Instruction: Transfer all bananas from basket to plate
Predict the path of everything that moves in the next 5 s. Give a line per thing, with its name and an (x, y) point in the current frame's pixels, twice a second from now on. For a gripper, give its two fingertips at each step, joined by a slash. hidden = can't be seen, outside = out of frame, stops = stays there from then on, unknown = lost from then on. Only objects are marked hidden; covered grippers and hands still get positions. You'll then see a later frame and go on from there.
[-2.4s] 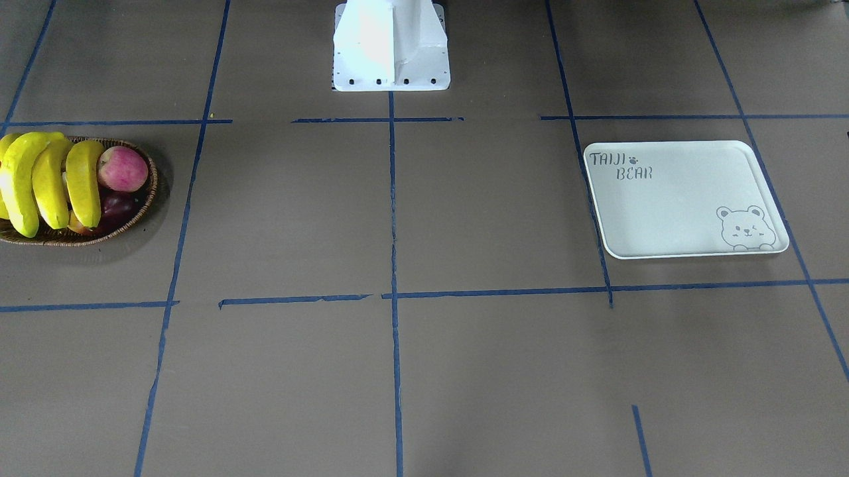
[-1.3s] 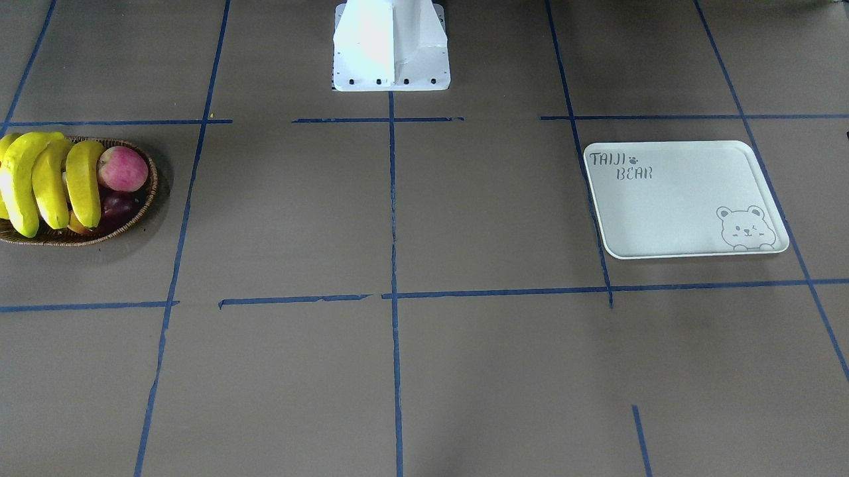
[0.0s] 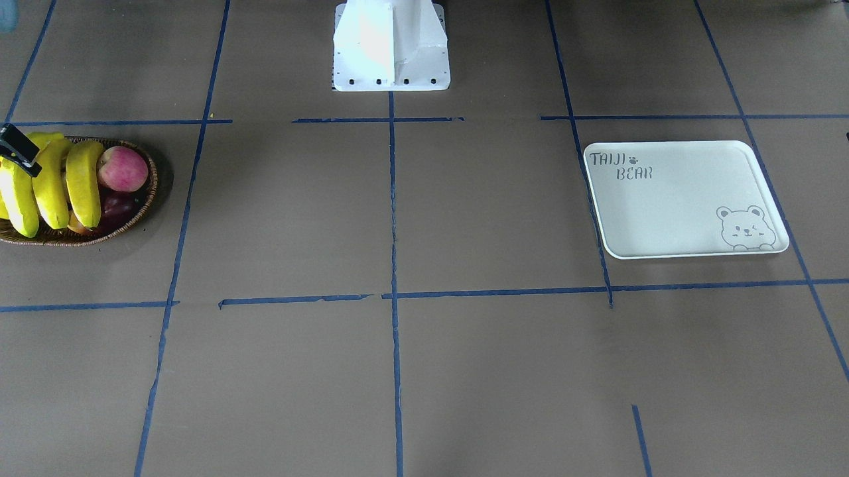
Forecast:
slender yellow banana: (20, 182) (19, 183) (18, 184) (30, 186) (98, 186) (167, 186) (236, 186) (316, 179) (396, 173) (440, 167) (454, 161)
robot's left gripper: outside outside outside outside/(848, 141) outside/(847, 141) outside/(848, 159) (833, 186)/(786, 179) (698, 193)/(658, 189) (598, 179)/(560, 180) (532, 160)/(495, 168) (490, 161)/(454, 169)
robot's right gripper: (35, 172)/outside (32, 172)/outside (32, 170)/(2, 165) (30, 168)/(10, 165) (39, 159)/(19, 158) (100, 170)/(80, 174) (236, 161)/(218, 166) (340, 150)/(322, 156) (411, 139)/(393, 146) (452, 141)/(436, 149) (465, 132)/(449, 140)

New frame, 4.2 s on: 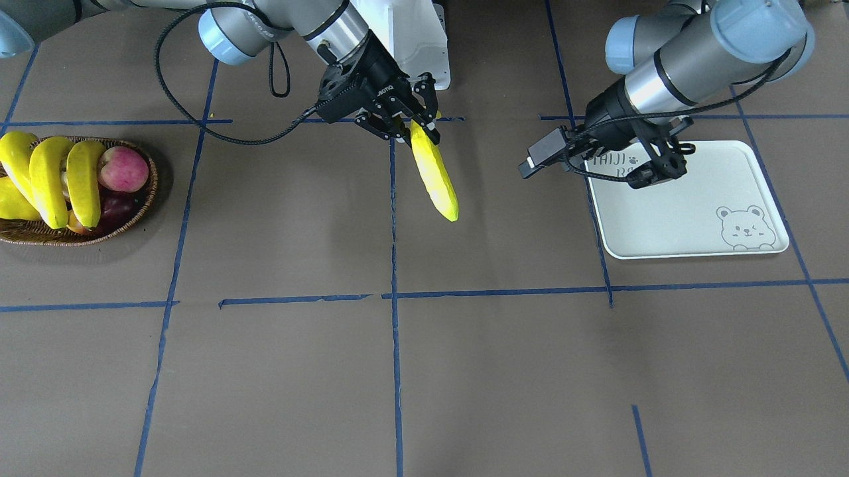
slender yellow banana: (432, 170) (447, 164) (461, 159) (469, 158) (475, 158) (481, 159) (541, 169) (633, 183) (675, 193) (715, 202) (749, 209)
robot's left gripper: (565, 168)/(527, 174) (506, 160)/(471, 168) (485, 161)/(450, 169) (469, 166)/(452, 171) (467, 167)/(454, 171) (478, 173)/(466, 177) (552, 195)/(543, 202) (655, 202)/(647, 209) (726, 211)/(716, 218) (763, 217)/(753, 224) (776, 213)/(748, 226)
robot's right gripper: (435, 141)/(418, 149) (461, 136)/(445, 144) (466, 130)/(450, 138) (467, 127)/(451, 136) (472, 122)/(446, 135) (471, 109)/(430, 132) (407, 136)/(364, 150) (328, 175)/(280, 182) (274, 178)/(224, 187) stops

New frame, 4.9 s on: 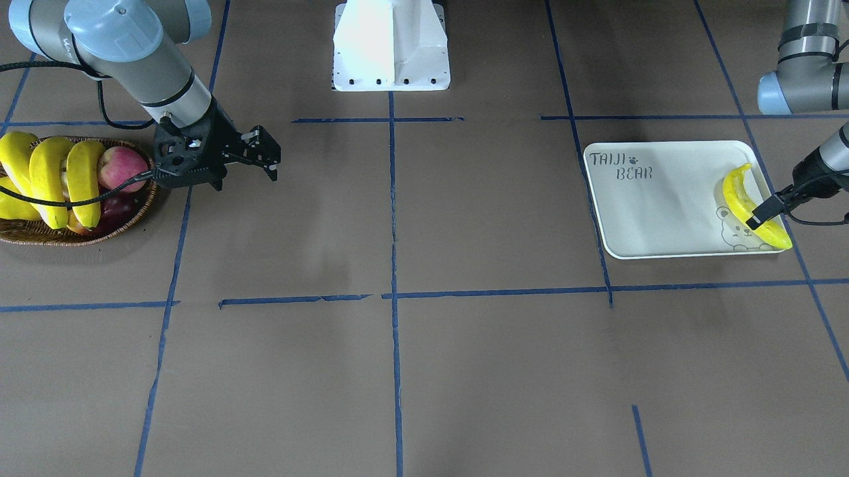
darker yellow banana: (84, 182) (84, 182) (84, 182) (84, 182) (84, 182) (83, 182) (83, 183) (83, 182) (85, 177) (129, 174) (206, 172)
robot's left gripper: (776, 214)/(749, 227) (760, 210)/(732, 220) (751, 208)/(724, 216) (751, 208)/(723, 215) (751, 207)/(723, 215) (751, 207)/(724, 215) (752, 206)/(724, 214) (752, 206)/(724, 214) (751, 205)/(724, 213) (748, 205)/(721, 211) (721, 209)/(691, 207)
robot's right gripper: (273, 177)/(222, 186) (221, 166)/(170, 176) (133, 154)/(79, 166) (98, 144)/(44, 154) (101, 144)/(54, 152) (108, 147)/(66, 153) (107, 153)/(66, 158) (105, 161)/(74, 165) (107, 159)/(83, 162) (114, 136)/(91, 141) (174, 138)/(154, 148)

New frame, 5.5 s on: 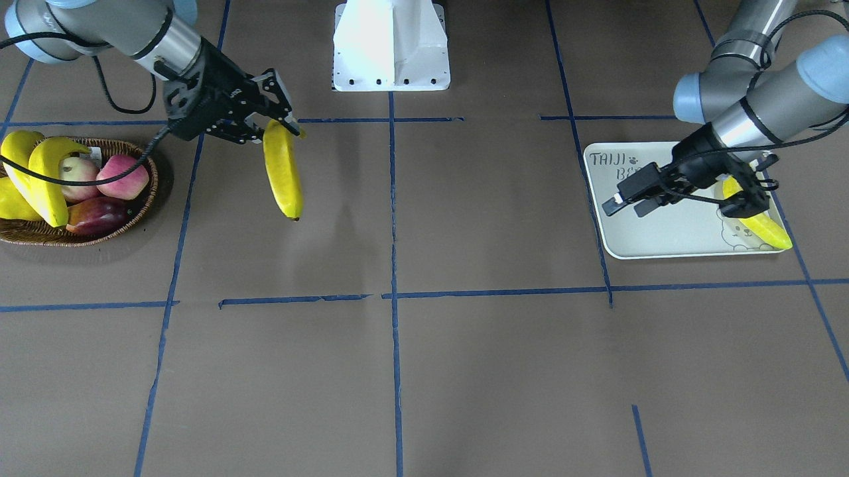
darker yellow banana: (283, 170) (332, 164) (369, 160) (403, 157) (437, 154) (449, 157) (461, 161) (535, 184) (622, 201) (690, 210) (710, 213)
robot's left gripper: (641, 214)/(612, 212) (545, 199)/(514, 198) (463, 179)/(429, 175) (445, 169)/(411, 166) (438, 172)/(416, 170) (436, 174)/(423, 173) (451, 181)/(439, 182) (531, 210)/(522, 214) (626, 224)/(620, 230) (708, 232)/(703, 241) (742, 235)/(736, 245)
robot's right gripper: (290, 133)/(272, 146) (376, 122)/(357, 135) (435, 119)/(416, 133) (449, 120)/(430, 133) (450, 119)/(431, 132) (453, 114)/(426, 131) (447, 103)/(405, 130) (399, 132)/(356, 149) (349, 145)/(300, 152) (332, 143)/(282, 149) (333, 143)/(283, 149)

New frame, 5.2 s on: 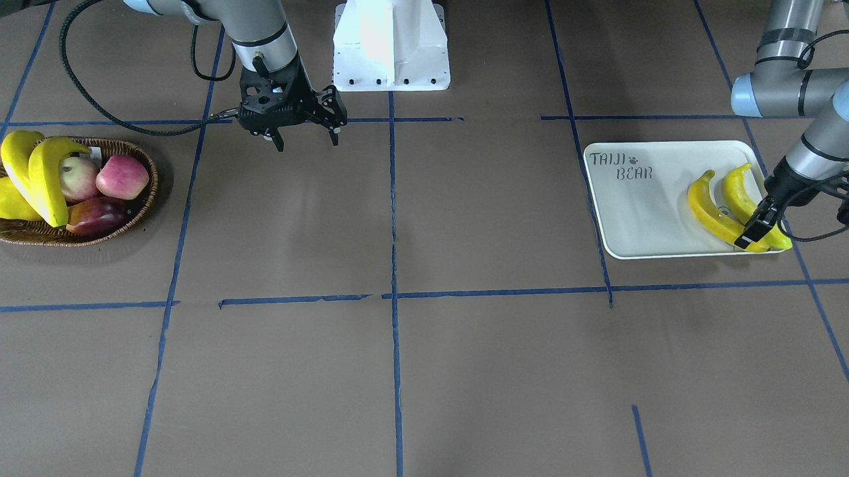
robot's left gripper: (759, 230)/(748, 249) (761, 218)/(749, 239) (697, 208)/(677, 219) (666, 200)/(642, 209) (663, 199)/(639, 207) (662, 198)/(639, 206) (661, 198)/(638, 205) stops
robot's right gripper: (334, 142)/(284, 148) (309, 139)/(258, 146) (222, 136)/(168, 147) (146, 127)/(91, 141) (104, 133)/(52, 148) (86, 140)/(36, 153) (80, 145)/(31, 156) (76, 148)/(29, 158) (74, 154)/(43, 160) stops

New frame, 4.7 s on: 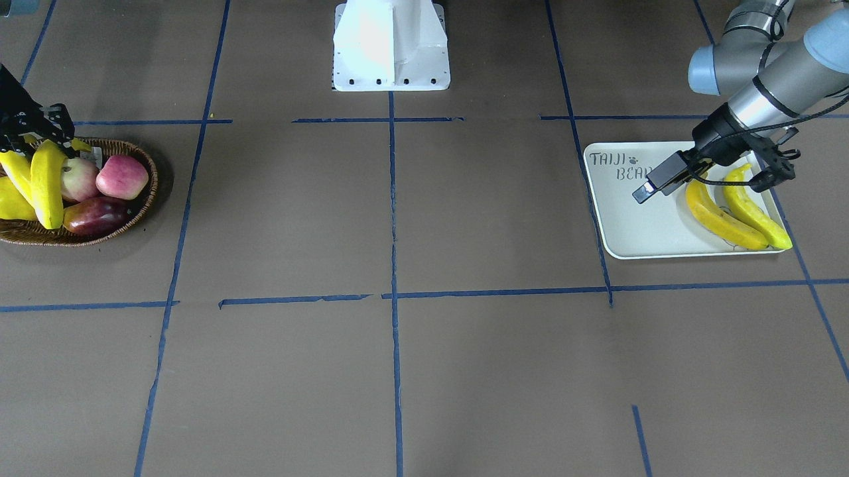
long-stemmed yellow banana: (49, 182) (48, 177) (47, 173) (90, 183) (155, 195) (318, 184) (377, 172) (421, 159) (444, 142) stops
robot's left gripper: (660, 193)/(636, 200) (660, 193)/(636, 200) (658, 193)/(634, 199) (642, 194)/(617, 196) (591, 182)/(562, 177) (518, 158)/(489, 154) (486, 149)/(461, 150) (474, 157)/(449, 160) (470, 158)/(444, 161) (466, 156)/(440, 158) (456, 149)/(430, 151)
robot's right gripper: (72, 156)/(41, 162) (70, 160)/(44, 165) (65, 154)/(46, 159) (99, 152)/(82, 161) (203, 171)/(188, 183) (332, 156)/(317, 167) (405, 142)/(389, 153) (438, 122)/(422, 133) (451, 112)/(435, 123) stops

